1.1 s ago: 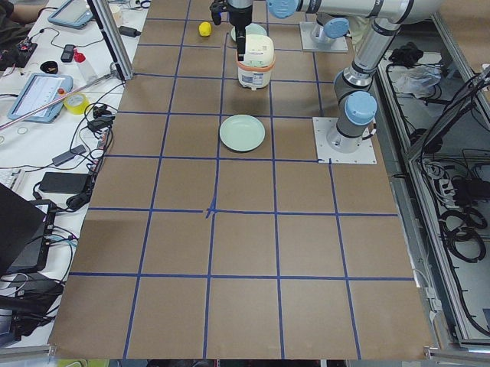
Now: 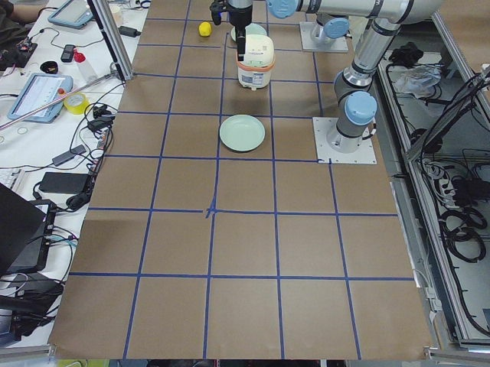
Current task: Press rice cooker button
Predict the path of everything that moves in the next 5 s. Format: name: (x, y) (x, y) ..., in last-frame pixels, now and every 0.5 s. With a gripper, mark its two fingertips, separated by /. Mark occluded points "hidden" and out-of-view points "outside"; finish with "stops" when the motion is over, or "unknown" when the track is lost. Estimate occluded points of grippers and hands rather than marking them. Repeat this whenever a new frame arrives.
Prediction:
right black gripper: (240, 25)/(240, 24) (240, 26)/(240, 24) (240, 26)/(240, 25) (241, 27)/(241, 26) (242, 29)/(242, 27) (243, 30)/(243, 29) (246, 32)/(246, 31) (250, 34)/(250, 33) stops

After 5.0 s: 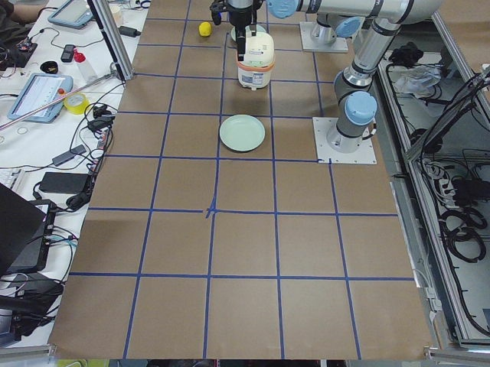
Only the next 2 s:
right black gripper: (253, 36)/(253, 34) (246, 32)/(246, 30) (244, 30)/(244, 28) (242, 28)/(242, 26) (240, 26)/(240, 24)

